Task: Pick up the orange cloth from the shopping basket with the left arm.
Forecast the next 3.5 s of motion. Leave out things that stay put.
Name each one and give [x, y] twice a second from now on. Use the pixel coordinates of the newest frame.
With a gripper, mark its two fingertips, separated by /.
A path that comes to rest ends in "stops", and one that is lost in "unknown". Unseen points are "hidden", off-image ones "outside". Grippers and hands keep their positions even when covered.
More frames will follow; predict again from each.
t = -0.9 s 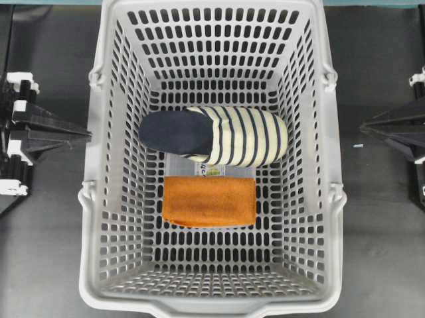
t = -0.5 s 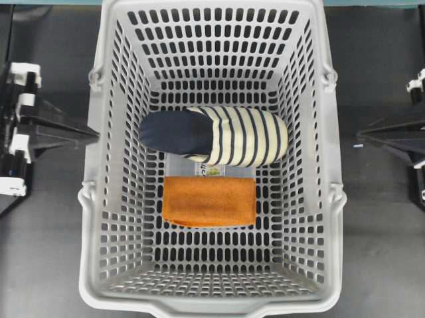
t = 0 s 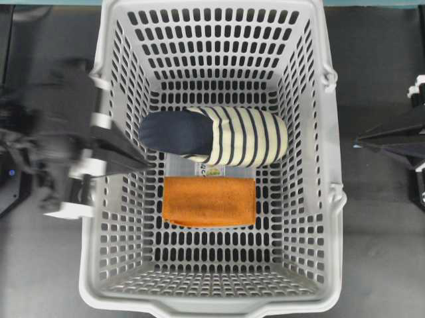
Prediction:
orange cloth: [209, 201] [209, 201] [209, 201] [209, 201] [209, 200] [210, 194] [205, 181] [203, 173]
robot's left gripper: [155, 158]/[154, 165] [205, 177]/[204, 184] [225, 167]/[220, 223] [224, 182]/[223, 231] [220, 191]/[220, 209] [225, 190]/[225, 200] [230, 168]/[230, 180] [221, 160]/[221, 173]
robot's right gripper: [375, 140]/[374, 130] [380, 143]/[378, 133] [385, 143]/[384, 133] [385, 143]/[384, 133] [385, 142]/[384, 133] [388, 160]/[383, 112] [388, 162]/[382, 105] [389, 161]/[382, 105]

